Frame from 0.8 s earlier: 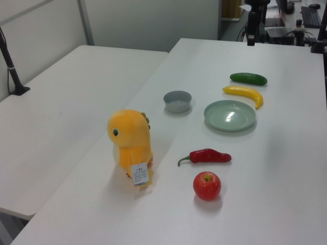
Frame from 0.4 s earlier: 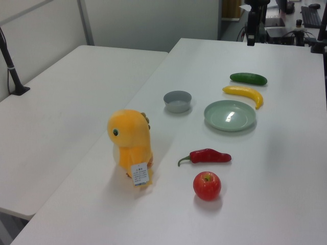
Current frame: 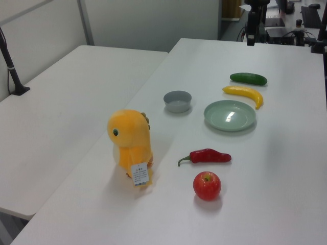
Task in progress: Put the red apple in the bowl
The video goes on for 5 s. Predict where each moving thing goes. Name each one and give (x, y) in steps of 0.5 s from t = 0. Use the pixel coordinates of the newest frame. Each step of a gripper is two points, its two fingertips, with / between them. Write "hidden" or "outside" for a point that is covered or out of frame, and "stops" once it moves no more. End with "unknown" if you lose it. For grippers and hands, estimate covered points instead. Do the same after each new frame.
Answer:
red apple: (207, 186) (207, 186) (207, 186) (207, 186) (207, 186) (207, 186) (207, 186) (207, 186) (207, 185) (207, 183) (206, 177)
gripper: (255, 36)/(251, 46) (255, 38)/(251, 48) (255, 53)/(253, 63) (253, 67)/(253, 78) (247, 84)/(246, 97) (226, 115)/(223, 129) (215, 145)/(210, 162) (214, 164)/(208, 183) (212, 174)/(206, 194) (212, 178)/(207, 197) (210, 176)/(206, 195)

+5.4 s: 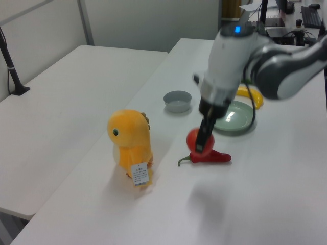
red apple: (200, 141) (210, 83) (212, 59) (201, 59) (189, 65) (181, 84) (178, 92) (176, 97) stops
gripper: (206, 140)/(199, 156) (216, 81)/(209, 92) (217, 56)/(213, 64) (208, 53)/(205, 60) (192, 64)/(188, 72) (186, 82)/(181, 91) (182, 91)/(176, 101) (181, 91)/(176, 102) (181, 89)/(175, 100) (188, 64)/(182, 74) (241, 19)/(233, 23)

